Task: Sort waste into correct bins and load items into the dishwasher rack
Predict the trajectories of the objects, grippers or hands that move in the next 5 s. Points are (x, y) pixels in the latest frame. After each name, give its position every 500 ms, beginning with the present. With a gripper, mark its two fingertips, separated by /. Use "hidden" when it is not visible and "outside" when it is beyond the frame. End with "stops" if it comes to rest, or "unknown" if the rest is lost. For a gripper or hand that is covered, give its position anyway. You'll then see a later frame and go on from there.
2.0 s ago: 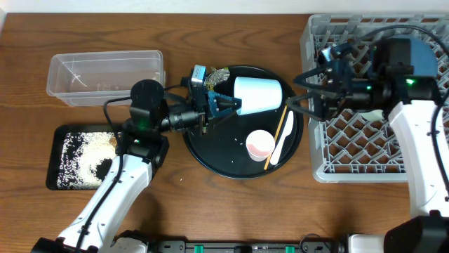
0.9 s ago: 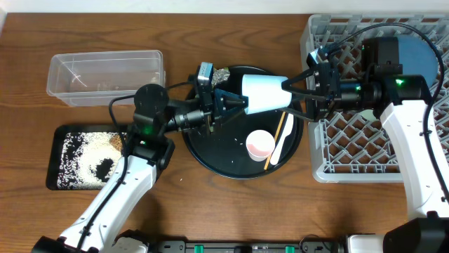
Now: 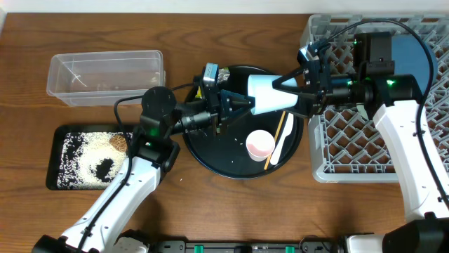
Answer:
light blue cup: (272, 94) (272, 93) (271, 92) (271, 89) (282, 56) (339, 31) (396, 24) (419, 20) (405, 46) (424, 66) (443, 79)
left gripper: (255, 100)/(253, 106) (254, 99)/(253, 105) (252, 97)/(252, 106) (251, 89)/(253, 109) (256, 94)/(252, 112) (248, 101)/(242, 118) (248, 109)/(240, 125) (248, 112)/(239, 128) (248, 114)/(239, 129) (248, 116)/(238, 130) (247, 119)/(237, 132)
right gripper: (272, 84)/(278, 106) (272, 83)/(278, 105) (271, 82)/(278, 104) (271, 79)/(278, 100) (286, 48)/(293, 67) (344, 24)/(351, 48) (402, 20)/(407, 45) (423, 17)/(429, 43) (405, 40)/(413, 64) (422, 60)/(428, 75) outside

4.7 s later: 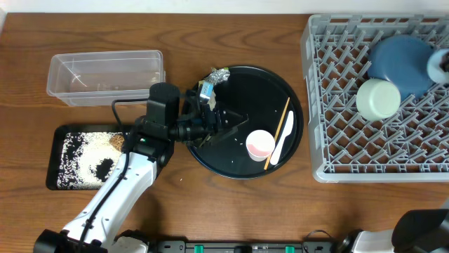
light blue cup: (442, 67) (444, 87) (447, 107) (448, 121) (446, 124) (444, 126) hidden hidden hidden hidden hidden
pink cup: (260, 145) (260, 145) (260, 145) (260, 145) (260, 145) (260, 145) (260, 145) (260, 145) (260, 145) (249, 135) (229, 118)
left gripper: (248, 117)/(238, 131) (247, 121)/(236, 133) (245, 124)/(234, 136) (242, 127)/(231, 139) (236, 130)/(226, 141) (230, 132)/(220, 143) (239, 133)/(233, 148) (247, 134)/(245, 153) (254, 137)/(253, 152) (242, 131)/(240, 143) (220, 118)/(215, 130)
right gripper: (441, 63)/(445, 73) outside outside outside outside (396, 37)/(414, 56) (379, 36)/(393, 54) (361, 35)/(371, 53) (351, 37)/(361, 53) (334, 42)/(343, 57) (308, 49)/(317, 63)

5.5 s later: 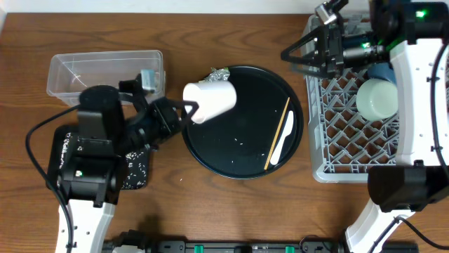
pink cup: (210, 100) (216, 86) (223, 73) (236, 64) (239, 65) (242, 66) (244, 66) (243, 59) (256, 41) (306, 20) (380, 3)
left gripper: (197, 105)/(191, 117) (201, 93)/(197, 104) (208, 82)/(206, 92) (222, 73)/(220, 82) (225, 74)/(224, 82) (229, 74)/(227, 82) (229, 72)/(229, 84) (228, 65)/(231, 88) (231, 65)/(231, 96) (228, 80)/(217, 109) (211, 100)/(194, 125)
right gripper: (282, 56)/(290, 68) (270, 57)/(272, 74) (258, 56)/(257, 77) (246, 49)/(254, 73) (243, 49)/(253, 73) (240, 50)/(253, 73) (238, 50)/(253, 73) (238, 46)/(253, 68) (253, 28)/(266, 54) (307, 9)/(316, 34) (390, 0)/(390, 20)

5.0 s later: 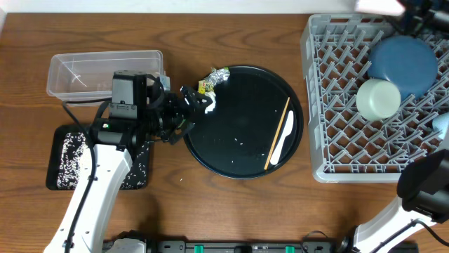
pink cup: (380, 3) (404, 34) (418, 52) hidden hidden (445, 98) stops
left gripper: (211, 100)/(194, 125) (209, 104)/(191, 126) (206, 109)/(188, 129) (201, 113)/(185, 134) (196, 118)/(182, 138) (194, 119)/(181, 140) (195, 122)/(183, 141) (196, 126)/(187, 143) (185, 134)/(180, 151) (173, 142)/(174, 158) (166, 146)/(170, 162)
right gripper: (390, 0)/(390, 20) (407, 27)/(414, 47) (417, 44)/(429, 63) outside outside outside outside outside outside outside (246, 107)/(274, 113)

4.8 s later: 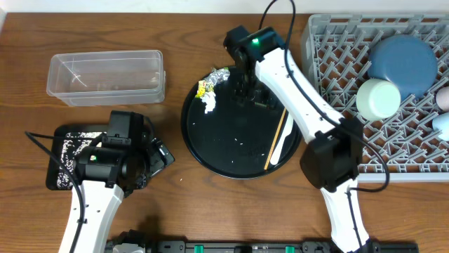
wooden chopstick: (276, 134) (276, 134) (276, 134) (276, 134) (275, 139) (271, 148) (267, 150) stops
white plastic knife: (282, 138) (282, 138) (282, 138) (282, 138) (280, 143) (274, 154) stops
yellow and silver foil wrapper: (213, 81) (213, 81) (213, 81) (213, 81) (219, 78) (237, 73) (241, 72) stops
crumpled white tissue: (209, 101) (209, 101) (209, 101) (209, 101) (213, 98) (225, 90) stops
right gripper: (239, 103)/(269, 108) (247, 110)/(276, 116) (250, 115)/(278, 121) (252, 120)/(281, 126) (254, 122)/(283, 129) (255, 126)/(285, 132) (239, 134)/(278, 134) (243, 143)/(283, 138) (253, 145)/(284, 154) (256, 144)/(284, 156) (259, 144)/(283, 157)

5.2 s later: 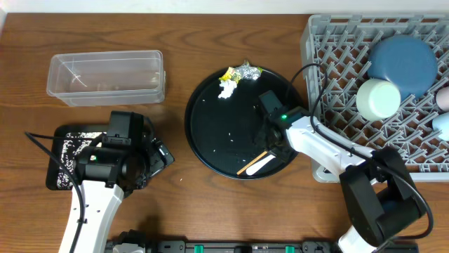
wooden chopstick: (267, 150) (267, 150) (267, 151) (265, 148) (267, 144) (287, 123) (323, 94) (331, 91) (327, 97) (326, 104) (326, 104)
round black tray: (246, 122) (246, 122) (246, 122) (245, 122) (240, 127) (237, 131) stops
yellow and silver foil wrapper: (241, 72) (241, 72) (241, 72) (242, 72) (225, 80) (215, 84) stops
crumpled white tissue: (227, 89) (227, 89) (227, 89) (228, 87) (215, 98) (208, 105) stops
right gripper: (260, 144)/(283, 158) (257, 141)/(278, 156) (258, 143)/(277, 155) (260, 143)/(274, 154) (264, 139)/(274, 146) (284, 120)/(292, 123) (320, 95)/(326, 96) (328, 91)/(335, 92) (313, 88)/(324, 91) (293, 82)/(309, 87) (257, 126)/(286, 141)

